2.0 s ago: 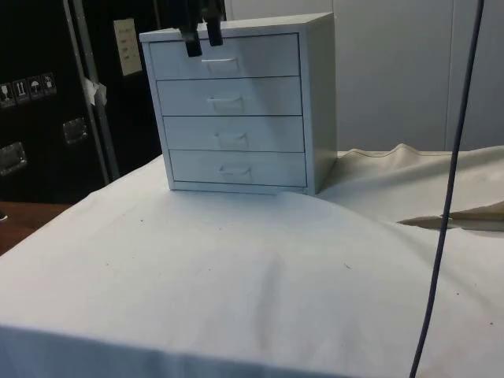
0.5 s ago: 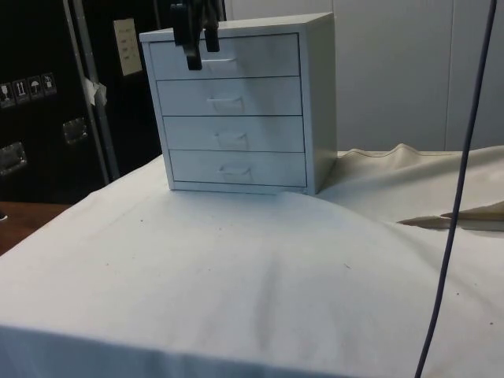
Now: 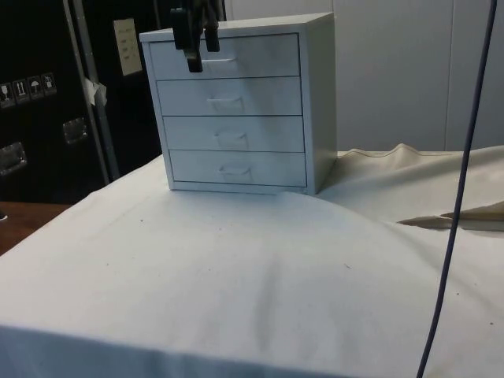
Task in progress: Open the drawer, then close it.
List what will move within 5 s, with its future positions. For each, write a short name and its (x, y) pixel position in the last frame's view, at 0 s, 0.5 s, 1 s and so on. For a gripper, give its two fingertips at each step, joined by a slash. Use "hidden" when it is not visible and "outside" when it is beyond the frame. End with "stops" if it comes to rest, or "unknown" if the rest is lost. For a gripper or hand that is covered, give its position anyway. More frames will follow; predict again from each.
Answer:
white metal drawer: (226, 57) (226, 57) (226, 57) (226, 57) (226, 57) (226, 57) (225, 58) (224, 59) (222, 59) (218, 59) (213, 62)
black robot gripper: (196, 70)/(213, 50) (198, 74)/(214, 51) (195, 76)/(210, 49) (202, 81)/(215, 51) (204, 84)/(217, 53) (207, 88)/(219, 57) (209, 84)/(218, 59) (211, 77)/(216, 62) (212, 71)/(214, 63) (205, 72)/(207, 64) (196, 76)/(198, 68)

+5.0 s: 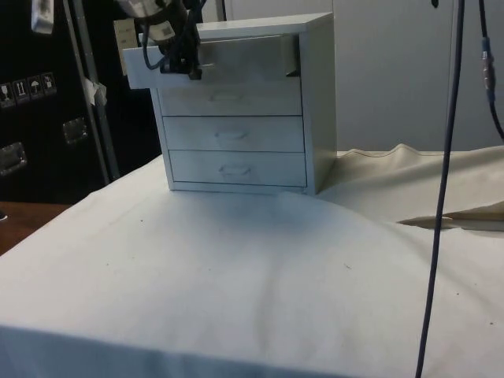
white metal drawer: (213, 62) (209, 66) (206, 70) (203, 72) (203, 75) (205, 82) (206, 87) stops
black robot gripper: (196, 76)/(198, 68) (191, 81)/(194, 73) (187, 86)/(189, 78) (182, 91)/(184, 83) (178, 97)/(183, 78) (173, 110)/(183, 70) (168, 122)/(182, 71) (166, 136)/(181, 84) (165, 142)/(182, 92) (168, 140)/(183, 98) (173, 134)/(183, 110)

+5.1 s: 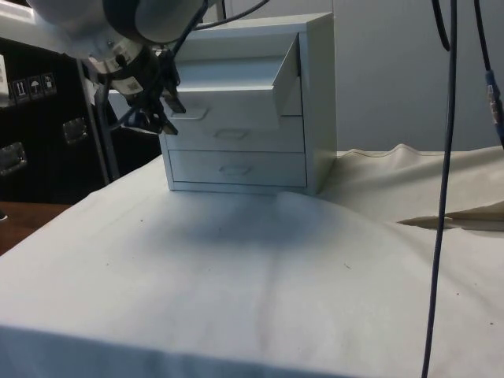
white metal drawer: (206, 87) (206, 88) (206, 86) (207, 79) (209, 73) (213, 68) (218, 64) (222, 60) stops
black robot gripper: (174, 133)/(183, 112) (185, 123)/(188, 117) (190, 114)/(191, 111) (192, 98)/(193, 95) (195, 84)/(197, 81) (199, 74)/(201, 72) (206, 68)/(208, 65) (214, 63)/(215, 61) (218, 61)/(220, 59) (218, 61)/(220, 58) (214, 56)/(217, 54)

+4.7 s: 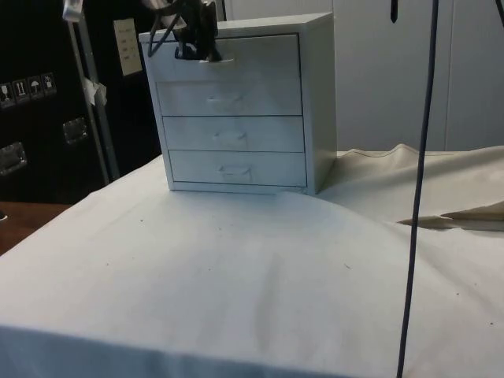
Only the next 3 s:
black robot gripper: (217, 61)/(219, 58) (213, 54)/(215, 51) (209, 48)/(212, 45) (208, 53)/(211, 51) (208, 66)/(211, 63) (204, 83)/(208, 81) (192, 102)/(208, 85)

